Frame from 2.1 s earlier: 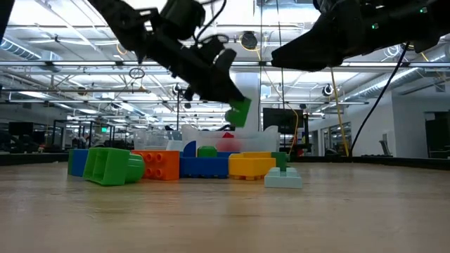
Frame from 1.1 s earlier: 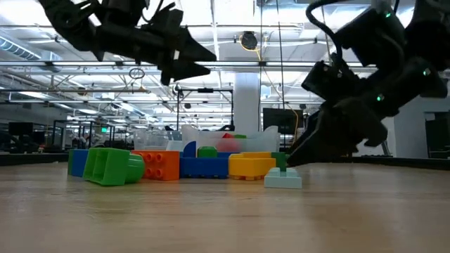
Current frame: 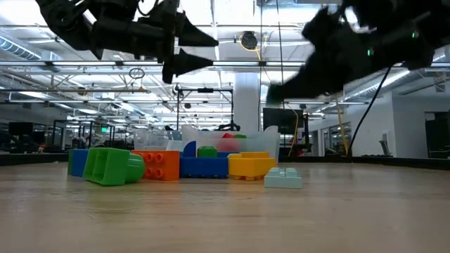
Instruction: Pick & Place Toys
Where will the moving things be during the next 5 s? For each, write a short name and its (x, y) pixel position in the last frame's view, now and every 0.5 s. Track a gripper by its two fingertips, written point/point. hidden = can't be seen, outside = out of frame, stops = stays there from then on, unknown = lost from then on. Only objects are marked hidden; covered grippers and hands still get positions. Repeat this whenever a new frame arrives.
small dark green brick: (276, 94) (267, 28) (268, 5) hidden hidden hidden (223, 81) (214, 108) hidden hidden hidden
pale mint flat brick: (283, 179) (283, 179) (283, 179) (283, 179) (283, 179) (283, 179) (283, 179) (283, 179) (283, 179) (284, 178) (349, 179)
robot's left gripper: (214, 61)/(218, 43) (244, 29)/(248, 26) (268, 19)/(278, 30) outside outside/(287, 6) outside (219, 92)/(226, 92) (216, 109)/(231, 105) (225, 104)/(238, 94) (227, 102)/(239, 90) (229, 99)/(242, 87)
robot's right gripper: (275, 94)/(274, 96) (268, 21)/(267, 30) (270, 3)/(268, 14) outside/(271, 12) (273, 2)/(270, 15) (292, 17)/(286, 33) (308, 24)/(303, 38) (306, 24)/(301, 38) (293, 75)/(275, 89) (298, 163)/(294, 162) (359, 158)/(359, 158)

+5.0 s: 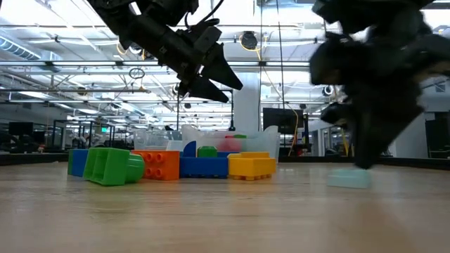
pale mint flat brick: (349, 179) (369, 178) (356, 170) (311, 129) (272, 73) (263, 62) (261, 63) (244, 77) hidden hidden hidden
robot's left gripper: (229, 99)/(242, 87) (229, 99)/(242, 87) (231, 96)/(244, 82) (241, 76)/(255, 55) (251, 70)/(265, 42) (252, 64)/(263, 42) (258, 56)/(259, 52) (244, 59)/(246, 57) (220, 98)/(221, 96) (218, 116)/(219, 115) (216, 109)/(221, 101)
robot's right gripper: (359, 158)/(359, 158) (385, 156)/(354, 155) (388, 181)/(358, 178) (338, 144)/(329, 143) (278, 71)/(278, 67) (269, 58)/(270, 54) (268, 62)/(269, 57) (288, 37)/(290, 35) (296, 41)/(298, 40) (291, 44)/(293, 44) (292, 47)/(293, 47)

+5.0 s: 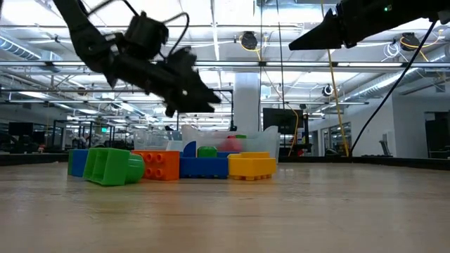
large green two-knob block: (113, 167) (129, 169) (145, 171) (161, 174) stops
orange brick: (155, 164) (183, 166) (212, 168) (240, 169) stops
large blue two-knob block: (91, 163) (122, 164) (152, 165) (183, 167) stops
yellow brick: (252, 168) (263, 168) (275, 169) (287, 169) stops
sky blue brick: hidden hidden hidden hidden hidden hidden hidden (174, 130) (195, 108) (220, 116) (245, 125)
dark blue curved brick: (189, 156) (190, 156) (191, 156) (191, 156) (191, 156) (191, 156) (191, 156) (200, 156) stops
robot's left gripper: (216, 109)/(221, 101) (128, 88)/(119, 73) (78, 151)/(60, 152) (152, 128)/(137, 125) (157, 141)/(156, 137) (152, 167)/(151, 173) (161, 167)/(158, 173) (166, 150)/(166, 150) (193, 72)/(193, 71) (226, 91)/(227, 90) (259, 123)/(261, 122)

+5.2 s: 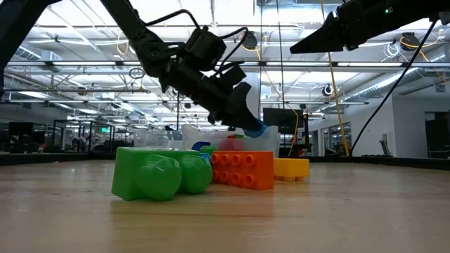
orange brick: (242, 169) (242, 169) (242, 169) (242, 169) (242, 169) (258, 170) (290, 172) stops
large blue two-knob block: (183, 167) (183, 167) (183, 167) (183, 167) (183, 167) (200, 167) (233, 169) stops
dark green square brick: hidden hidden hidden hidden hidden (150, 162) hidden (157, 158) (171, 139) (184, 120) (222, 77)
yellow brick: (287, 169) (287, 169) (287, 169) (287, 169) (287, 169) (294, 169) (308, 169) stops
sky blue brick: (255, 129) (255, 135) (255, 140) stops
robot's left gripper: (258, 127)/(260, 127) (251, 120)/(260, 117) (220, 76)/(228, 61) (179, 88)/(171, 67) (158, 127)/(118, 130) (157, 168)/(130, 176) (150, 172)/(145, 174) (184, 128)/(172, 125) (194, 165)/(173, 174) (190, 146)/(184, 147) (229, 61)/(229, 59)

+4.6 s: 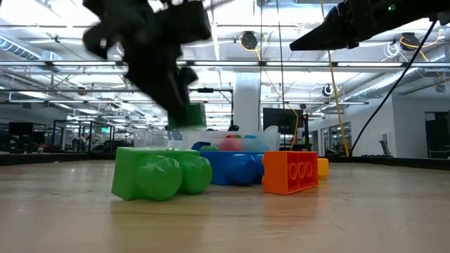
dark green square brick: (187, 117) (231, 67) (251, 119) hidden hidden hidden hidden hidden hidden hidden hidden
yellow brick: (308, 169) (308, 169) (308, 169) (308, 169) (308, 169) (311, 164) (318, 165) (296, 123) (271, 80) (269, 78) (252, 76)
robot's left gripper: (193, 123)/(187, 121) (236, 69)/(237, 68) (256, 120)/(259, 120) (247, 120)/(256, 116) (203, 55)/(205, 39) (198, 72)/(201, 58) (200, 72)/(203, 59) (207, 63)/(211, 47) (249, 68)/(254, 50) (259, 80)/(264, 68) (258, 68)/(259, 65)
robot's right gripper: (293, 47)/(293, 48) (293, 47)/(293, 48) (293, 48)/(293, 49) (293, 48)/(293, 48) (308, 80)/(297, 82) (326, 157)/(301, 153) (325, 162)/(311, 161) (303, 118)/(299, 120) (272, 75)/(271, 78) (270, 71)/(269, 74) (271, 70)/(270, 75)

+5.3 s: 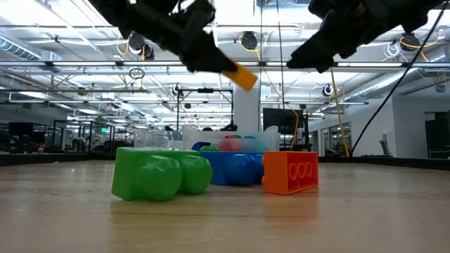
yellow brick: (239, 75) (213, 111) (193, 137) (193, 141) stops
robot's left gripper: (236, 71)/(237, 69) (206, 115)/(208, 114) (203, 115)/(212, 111) (203, 116)/(214, 108) stops
robot's right gripper: (293, 58)/(289, 65) (298, 56)/(294, 62) (300, 56)/(294, 65) (296, 126)/(277, 129) (330, 145)/(314, 153) (305, 132)/(287, 130) (291, 161)/(275, 154) (282, 135)/(278, 133) (267, 127)/(268, 134) (283, 169)/(280, 167) (275, 163)/(273, 162)

